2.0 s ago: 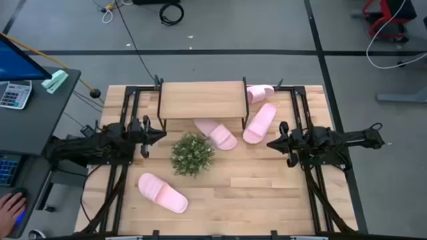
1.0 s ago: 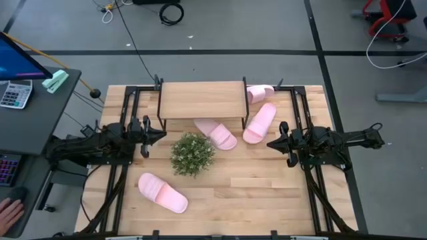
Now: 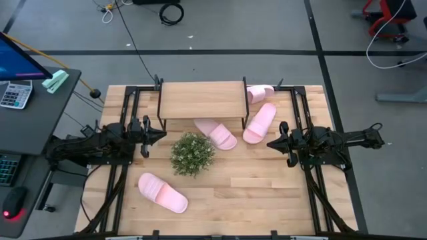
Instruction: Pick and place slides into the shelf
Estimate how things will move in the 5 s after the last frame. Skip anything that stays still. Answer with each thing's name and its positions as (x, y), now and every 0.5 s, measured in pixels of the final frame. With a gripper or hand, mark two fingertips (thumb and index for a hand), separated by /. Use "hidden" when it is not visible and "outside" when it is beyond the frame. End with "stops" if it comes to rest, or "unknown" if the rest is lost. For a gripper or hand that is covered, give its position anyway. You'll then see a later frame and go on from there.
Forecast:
robot's left gripper: (167, 133)/(167, 134) (167, 133)/(167, 134) (167, 133)/(167, 134) (167, 133)/(167, 133) (167, 133)/(167, 134) (167, 133)/(167, 134) (167, 133)/(167, 134) (167, 133)/(167, 134) (167, 132)/(167, 132) (161, 122)/(161, 122) (166, 101)/(166, 102)
robot's right gripper: (267, 145)/(267, 145) (267, 145)/(267, 145) (267, 145)/(267, 145) (267, 145)/(267, 145) (267, 145)/(267, 145) (267, 145)/(267, 145) (267, 145)/(267, 144) (267, 139)/(267, 139) (268, 138)/(268, 137) (274, 125)/(274, 125) (279, 91)/(279, 91)

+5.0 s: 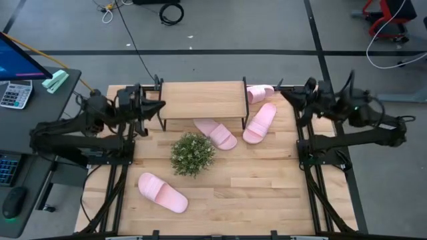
robot's left gripper: (166, 101)/(166, 102) (171, 86)/(171, 88) (171, 87)/(171, 88) (171, 87)/(171, 88) (173, 83)/(173, 84) (174, 87)/(174, 88) (174, 88)/(174, 89) (174, 87)/(174, 89) (174, 87)/(174, 89) (174, 88)/(174, 89) (174, 91)/(174, 92)
robot's right gripper: (279, 91)/(279, 91) (272, 81)/(272, 80) (270, 79)/(270, 78) (270, 82)/(270, 81) (271, 88)/(271, 88) (272, 93)/(272, 92) (258, 95)/(258, 94) (255, 95)/(255, 93) (256, 81)/(262, 74) (255, 75)/(261, 70) (259, 70)/(265, 66)

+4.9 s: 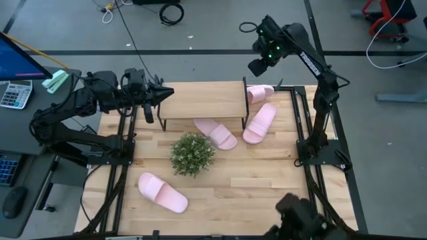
pink slide sandal: (255, 94) (255, 94) (255, 94) (255, 94) (255, 94) (255, 94) (256, 92) (260, 88) (264, 83) (274, 73) (274, 68)
human hand: outside (288, 232)/(305, 221) (290, 233)/(305, 220) (295, 236)/(308, 225) (298, 236)/(310, 227) (297, 233)/(309, 224) (299, 231)/(311, 220) (306, 229)/(316, 216) (312, 227)/(322, 211) (326, 235)/(338, 223) outside
robot's right gripper: (257, 71)/(263, 67) (261, 70)/(267, 66) (259, 75)/(265, 72) (275, 91)/(279, 86) (267, 89)/(271, 84) (265, 89)/(267, 84) (267, 94)/(268, 89) (270, 90)/(271, 88) (282, 80)/(283, 79) (294, 74)/(295, 73) (301, 71)/(302, 70)

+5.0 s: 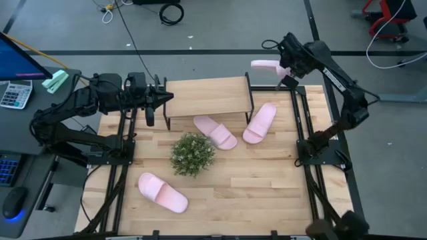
pink slide sandal: (274, 68) (255, 84) (236, 88) (223, 86) (218, 95) (217, 98) (216, 100) (217, 107) (219, 113) (210, 110) (200, 72)
robot's left gripper: (173, 95)/(174, 96) (173, 95)/(174, 96) (173, 93)/(173, 95) (173, 93)/(173, 94) (174, 90)/(175, 94) (181, 92)/(184, 101) (182, 93)/(185, 104) (184, 97)/(187, 107) (187, 99)/(189, 109) (186, 99)/(189, 109) (182, 101)/(185, 110)
robot's right gripper: (301, 71)/(302, 70) (286, 88)/(287, 86) (254, 76)/(255, 74) (246, 86)/(246, 84) (240, 92)/(240, 90) (242, 94)/(242, 92) (241, 96)/(241, 94) (240, 101)/(240, 99) (244, 101)/(244, 99) (237, 112)/(237, 110) (216, 87)/(216, 85)

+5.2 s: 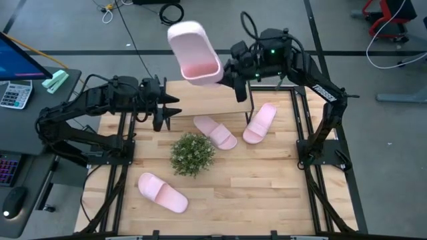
pink slide sandal: (195, 54) (187, 54) (189, 60) (193, 74) (180, 89) (179, 92) (177, 96) (180, 98) stops
robot's left gripper: (179, 101)/(182, 110) (176, 100)/(179, 109) (166, 102)/(168, 111) (162, 100)/(164, 108) stops
robot's right gripper: (209, 76)/(209, 75) (201, 82)/(202, 81) (194, 87)/(195, 87) (194, 98)/(195, 99) (183, 109)/(184, 110) (180, 114)/(181, 115) (181, 116)/(182, 117) stops

